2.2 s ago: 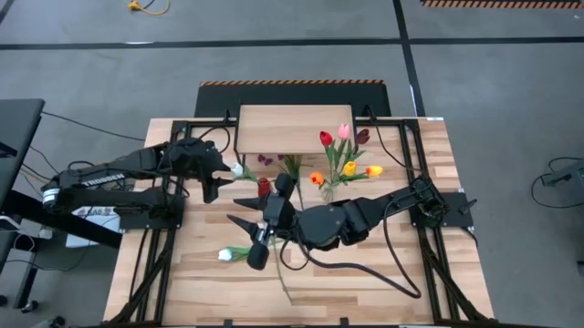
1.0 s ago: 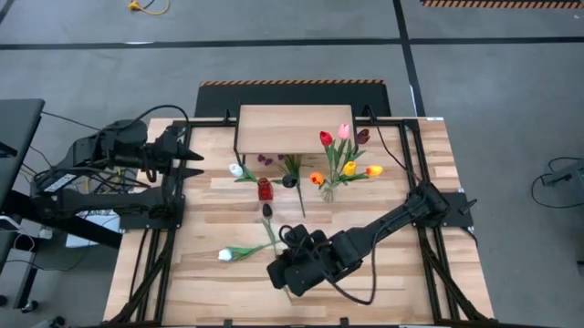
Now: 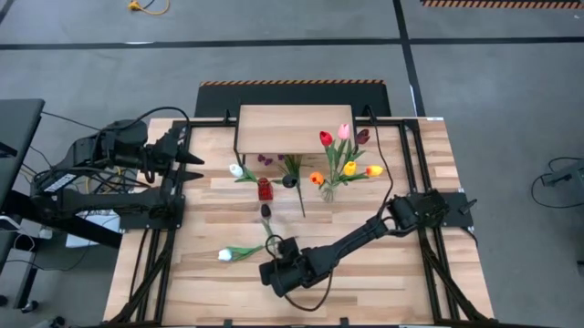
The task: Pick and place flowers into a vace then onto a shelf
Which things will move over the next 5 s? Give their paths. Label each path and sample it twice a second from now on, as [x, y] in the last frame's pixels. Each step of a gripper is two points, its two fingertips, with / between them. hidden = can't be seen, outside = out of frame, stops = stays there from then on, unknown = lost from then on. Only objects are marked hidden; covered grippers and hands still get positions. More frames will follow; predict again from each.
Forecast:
black tulip: [271, 237] [272, 237] [257, 247] [234, 250] [220, 204] [211, 172] [208, 162] [207, 159] [206, 156] [205, 152] [208, 150]
white tulip: [245, 251] [245, 251] [243, 258] [242, 267] stops
robot's left gripper: [205, 164]/[204, 176] [205, 165]/[204, 176] [205, 168]/[203, 180] [205, 169]/[203, 180] [200, 171]/[192, 185] [216, 162]/[207, 175] [217, 163]/[208, 177] [216, 165]/[206, 178] [216, 163]/[216, 163] [205, 159]/[205, 160] [196, 141]/[196, 141]
robot's right gripper: [272, 262]/[278, 260] [280, 266]/[281, 266] [276, 273]/[276, 273] [258, 273]/[258, 273] [249, 224]/[249, 224] [232, 196]/[232, 196] [231, 191]/[231, 191] [231, 188]/[231, 188] [230, 190]/[230, 190] [226, 199]/[232, 189] [223, 202]/[232, 187]

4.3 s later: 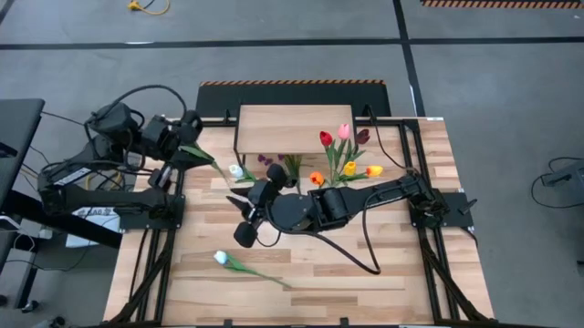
black tulip: [203, 153] [207, 151] [210, 149] [224, 153] [235, 162] [237, 173] [236, 183] [238, 190] stops
robot's left gripper: [212, 161]/[212, 161] [194, 148]/[194, 148] [214, 149]/[214, 149] [227, 151]/[227, 151] [239, 161]/[239, 162] [239, 168]/[239, 177] [226, 173]/[226, 185] [218, 177]/[217, 189] [216, 178]/[215, 190] stops
robot's right gripper: [228, 196]/[231, 191] [223, 204]/[231, 190] [225, 201]/[233, 188] [225, 201]/[232, 189] [225, 200]/[232, 189] [225, 201]/[232, 189] [228, 205]/[235, 193] [238, 240]/[241, 228] [258, 270]/[261, 260] [255, 283]/[258, 275] [259, 281]/[262, 275]

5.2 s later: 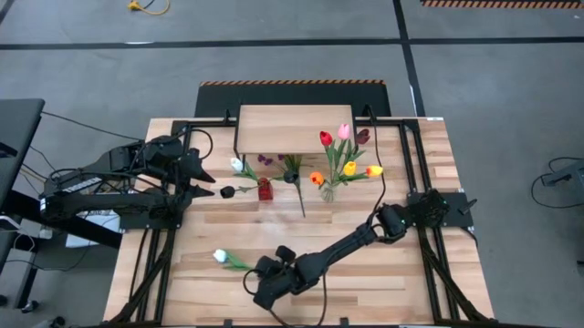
white tulip: [242, 265] [242, 263] [242, 261] [242, 259] [242, 257] [242, 257] [245, 256] [230, 283] [206, 214] [190, 177] [185, 170]
robot's left gripper: [215, 183]/[214, 194] [214, 183]/[213, 195] [215, 183]/[213, 195] [215, 183]/[213, 195] [215, 186]/[213, 197] [215, 187]/[213, 198] [215, 187]/[213, 198] [210, 191]/[208, 202] [215, 194]/[210, 206] [199, 167]/[192, 182] [214, 162]/[207, 176]
robot's right gripper: [261, 276]/[263, 272] [266, 271]/[266, 271] [256, 279]/[258, 272] [250, 266]/[253, 259] [258, 258]/[260, 251] [265, 264]/[267, 260] [260, 270]/[260, 270] [251, 288]/[251, 288] [237, 226]/[237, 226] [213, 185]/[213, 185] [212, 184]/[212, 184]

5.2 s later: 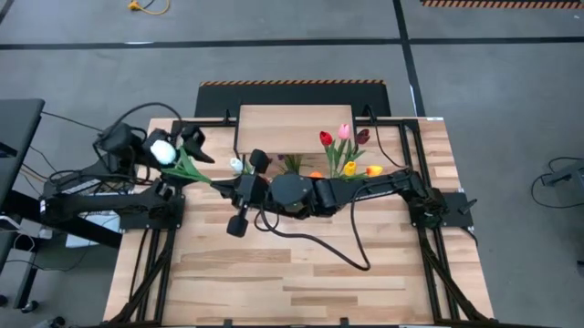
white tulip: [185, 169] [182, 178] [184, 166] [185, 162] [188, 157] [193, 150] [213, 143] [238, 145] [253, 155] [256, 162] [255, 163]
robot's left gripper: [213, 162]/[205, 178] [210, 172]/[199, 187] [211, 173]/[200, 188] [212, 163]/[204, 177] [208, 171]/[208, 172] [202, 157]/[202, 157] [228, 158]/[228, 158] [253, 150]/[253, 150] [259, 155]/[259, 155] [261, 166]/[261, 166] [259, 167]/[259, 167]
robot's right gripper: [212, 183]/[212, 183] [212, 182]/[212, 182] [210, 180]/[210, 180] [210, 180]/[210, 180] [211, 180]/[211, 180] [213, 194]/[216, 186] [267, 196]/[269, 186] [354, 177]/[353, 166] [363, 176]/[362, 166] stops

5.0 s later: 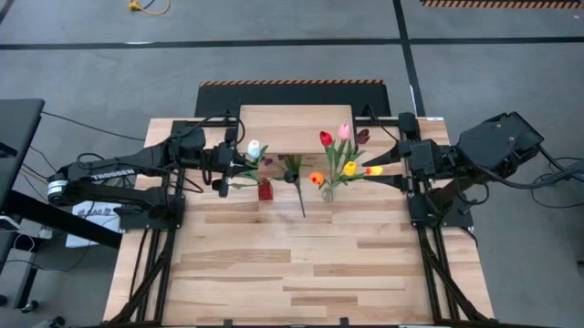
white tulip: [255, 163] [250, 165] [244, 167] [242, 171] [242, 174] [243, 175] [246, 172] [249, 167] [253, 162] [253, 165] [254, 168]
robot's left gripper: [259, 167]/[259, 167] [259, 172]/[259, 172] [250, 171]/[250, 171] [245, 179]/[245, 179] [245, 180]/[245, 180] [244, 182]/[244, 182] [246, 179]/[245, 180] [239, 144]/[239, 156] [203, 121]/[205, 136] [183, 126]/[184, 140] [183, 130]/[184, 145]
robot's right gripper: [363, 177]/[362, 167] [334, 177]/[334, 167] [270, 165]/[272, 156] [243, 164]/[245, 155] [242, 163]/[244, 155] [231, 181]/[233, 168] [232, 166]/[233, 165] [249, 143]/[249, 143] [255, 143]/[255, 143] [248, 155]/[248, 155] [247, 160]/[247, 160]

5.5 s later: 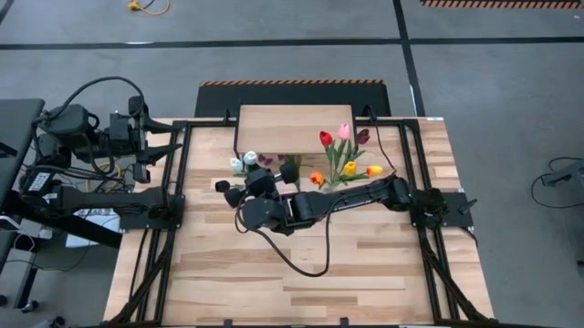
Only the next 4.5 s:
white tulip: [255, 171] [255, 169] [252, 172] [250, 174] [248, 177] [247, 180] stops
robot's left gripper: [183, 130]/[184, 145] [183, 130]/[184, 145] [183, 130]/[184, 145] [184, 131]/[185, 146] [184, 132]/[185, 146] [184, 132]/[185, 146] [184, 132]/[185, 146] [184, 131]/[185, 146] [184, 131]/[185, 145] [188, 152]/[185, 165]
robot's right gripper: [250, 159]/[250, 159] [250, 156]/[250, 156] [246, 161]/[247, 161] [240, 167]/[246, 164] [237, 174]/[246, 166] [241, 191]/[248, 181] [246, 196]/[252, 184] [295, 194]/[299, 180] [345, 209]/[348, 198] [334, 234]/[338, 225]

